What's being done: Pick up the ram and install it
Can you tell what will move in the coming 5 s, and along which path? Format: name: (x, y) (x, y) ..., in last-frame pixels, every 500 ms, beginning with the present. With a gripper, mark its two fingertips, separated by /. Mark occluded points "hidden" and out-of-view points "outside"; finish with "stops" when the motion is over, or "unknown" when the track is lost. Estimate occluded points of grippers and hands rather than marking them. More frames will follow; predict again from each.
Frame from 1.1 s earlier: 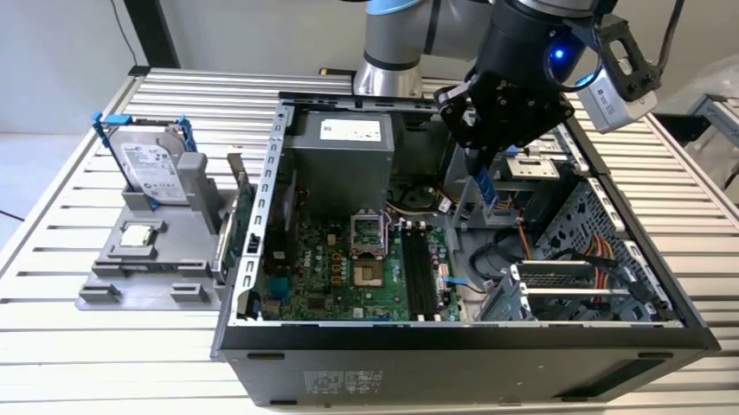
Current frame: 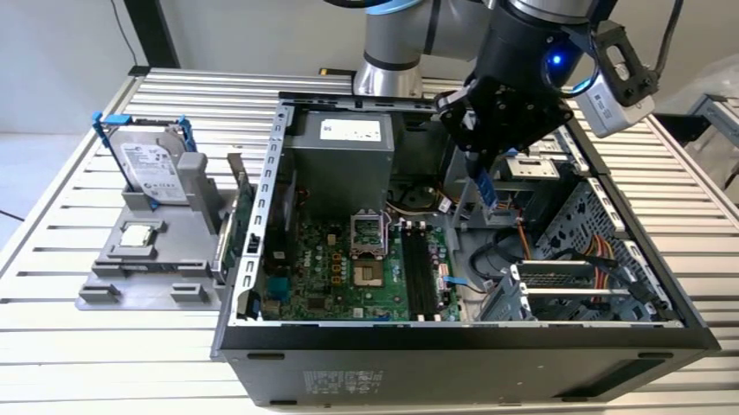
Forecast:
blue RAM stick: (475, 172) (475, 173) (475, 174) (475, 175) (475, 177) (474, 178) (473, 179) (473, 181) (472, 184) stops
gripper: (476, 172)/(476, 172) (476, 174)/(476, 174) (476, 175)/(476, 175) (475, 176)/(475, 176) (475, 177)/(475, 177) (475, 178)/(475, 178) (474, 179)/(474, 179) (474, 181)/(474, 181) (474, 184)/(474, 184) (473, 186)/(473, 186) (472, 189)/(472, 189)

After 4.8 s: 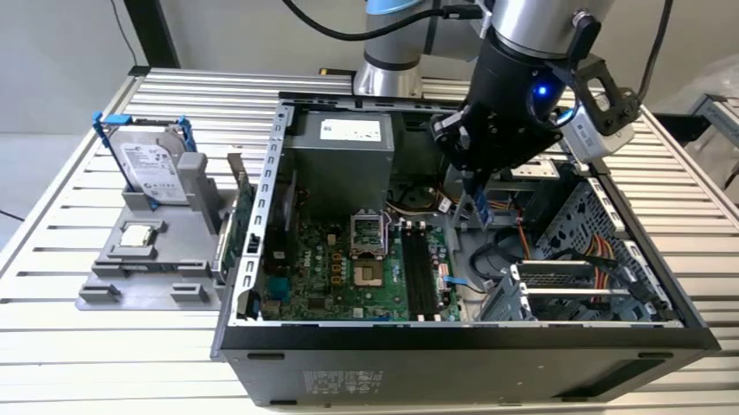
blue RAM stick: (471, 188) (470, 190) (470, 191) (470, 191) (469, 193) (469, 194) (468, 196) (467, 196) (466, 196) (464, 200) (461, 205)
gripper: (472, 188)/(472, 188) (471, 190)/(471, 190) (471, 191)/(471, 191) (471, 191)/(471, 191) (471, 191)/(471, 191) (470, 192)/(470, 192) (470, 195)/(470, 195) (470, 195)/(470, 195) (469, 196)/(469, 196) (466, 197)/(466, 197) (463, 202)/(463, 202)

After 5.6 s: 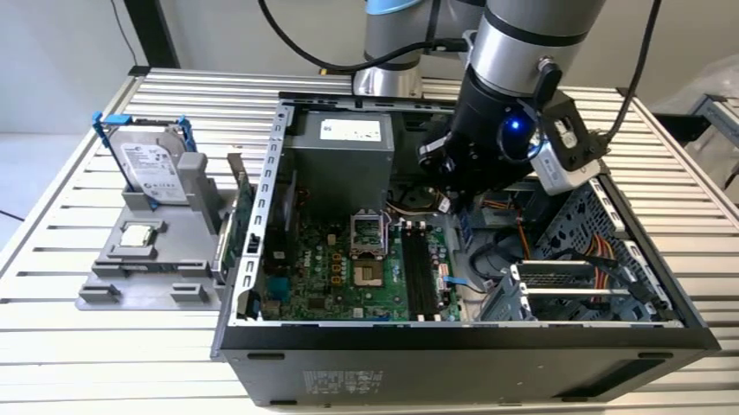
blue RAM stick: (458, 210) (456, 216) (453, 221) (451, 226) (450, 229) (448, 233) (447, 236) (446, 240) stops
gripper: (458, 207)/(458, 207) (455, 212)/(455, 212) (452, 219)/(452, 219) (450, 223)/(450, 223) (448, 229)/(448, 229) (447, 233)/(447, 233) (446, 237)/(446, 237) (445, 241)/(445, 241) stops

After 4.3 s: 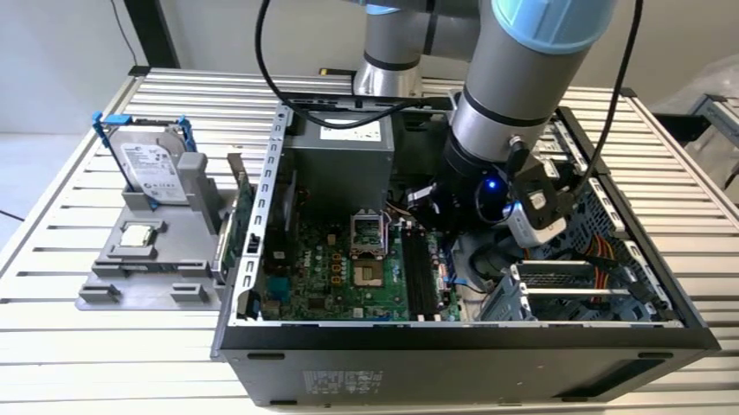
blue RAM stick: (446, 242) (445, 244) (445, 246) (444, 248) (443, 251) (442, 254) (441, 256) (440, 259) (440, 262) stops
gripper: (444, 243)/(444, 243) (444, 244)/(444, 244) (444, 247)/(444, 247) (443, 250)/(443, 250) (443, 253)/(443, 253) (443, 255)/(443, 255) (441, 258)/(441, 258) (440, 260)/(440, 260) stops

